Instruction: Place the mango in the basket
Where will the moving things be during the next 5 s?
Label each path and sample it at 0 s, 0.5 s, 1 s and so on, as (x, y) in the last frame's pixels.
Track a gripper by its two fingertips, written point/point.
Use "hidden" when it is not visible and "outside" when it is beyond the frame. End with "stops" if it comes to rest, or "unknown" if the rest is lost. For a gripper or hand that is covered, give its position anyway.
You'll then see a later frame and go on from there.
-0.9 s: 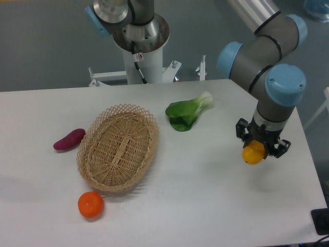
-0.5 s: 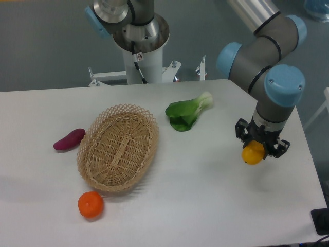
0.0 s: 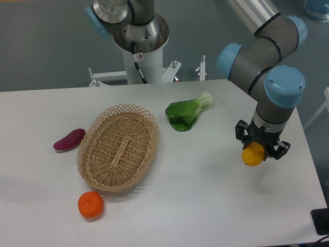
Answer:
yellow mango: (258, 149) (244, 152) (217, 155) (182, 156) (152, 150) (134, 148) (126, 151) stops
gripper: (263, 157)/(247, 148) (250, 161)/(235, 152) (222, 162)/(207, 153) (187, 169)/(172, 160) (151, 158)/(139, 148) (131, 154)/(121, 144) (128, 153)/(116, 140) (129, 154)/(115, 139) (140, 157)/(120, 141) (172, 160)/(147, 146) (206, 161)/(178, 150)

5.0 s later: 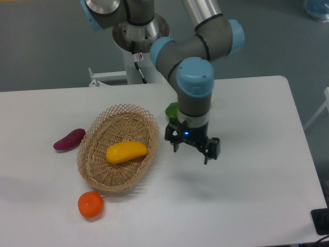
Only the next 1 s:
gripper: (206, 161)/(178, 150) (231, 159)/(204, 146) (251, 150)/(225, 135)

